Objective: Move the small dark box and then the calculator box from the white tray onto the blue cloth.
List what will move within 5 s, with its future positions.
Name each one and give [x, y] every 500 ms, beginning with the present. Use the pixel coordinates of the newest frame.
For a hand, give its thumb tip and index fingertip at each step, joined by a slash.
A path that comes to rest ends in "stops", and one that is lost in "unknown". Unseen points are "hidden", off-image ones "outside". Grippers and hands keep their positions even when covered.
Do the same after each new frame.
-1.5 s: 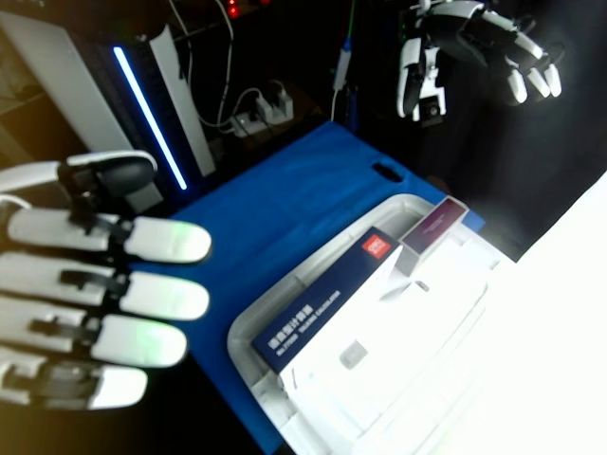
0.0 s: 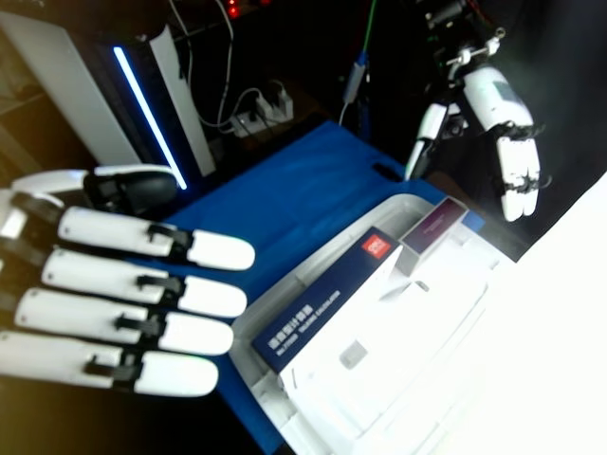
small purple and white mouse box: [432, 237] [428, 235] [425, 233] [426, 230] [424, 205] [379, 179] [331, 174] [316, 179] [312, 189] [317, 193] [321, 194]
left robot hand: [175, 184]/[252, 255] [176, 179]/[255, 246] [178, 174]/[259, 238] [179, 171]/[260, 228] [183, 169]/[265, 228] [189, 167]/[274, 225] [191, 166]/[277, 226] [194, 166]/[280, 226] [196, 165]/[283, 225] [198, 163]/[285, 222] [204, 187]/[295, 237]
right robot hand: [409, 178]/[510, 219] [411, 190]/[481, 226] [414, 202]/[452, 232] [418, 206]/[443, 233] [414, 183]/[442, 208] [378, 151]/[396, 175] [339, 152]/[339, 173] [326, 160]/[325, 182] [320, 170]/[319, 197] [322, 176]/[322, 211] [324, 170]/[331, 209]

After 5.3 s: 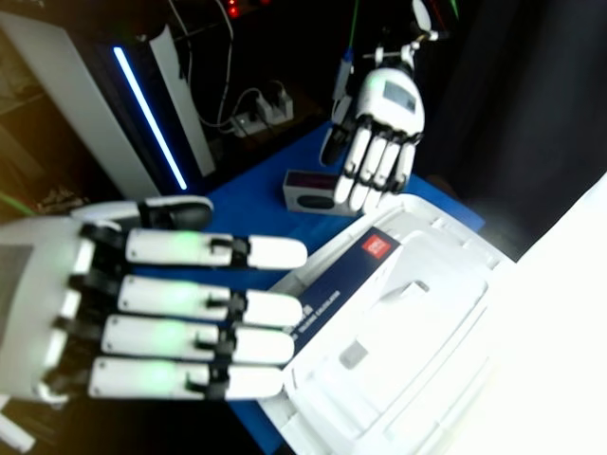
navy and white calculator box: [328, 306] [328, 306] [328, 306] [328, 306] [327, 307] [325, 305] [327, 293] [322, 266] [300, 224] [270, 184] [261, 195]
left robot hand: [210, 211]/[304, 254] [238, 248]/[336, 316] [263, 280]/[361, 367] [276, 297]/[363, 375] [283, 314]/[355, 380] [270, 322]/[321, 366] [269, 305]/[321, 340] [263, 268]/[322, 299] [245, 219]/[302, 234] [209, 176]/[268, 189] [201, 195]/[258, 210]
right robot hand: [325, 162]/[339, 201] [320, 140]/[341, 168] [315, 117]/[345, 133] [310, 93]/[359, 90] [306, 73]/[373, 54] [311, 74]/[379, 55] [320, 84]/[396, 84] [334, 101]/[422, 122] [342, 115]/[424, 140] [349, 113]/[429, 141] [346, 117]/[430, 142]

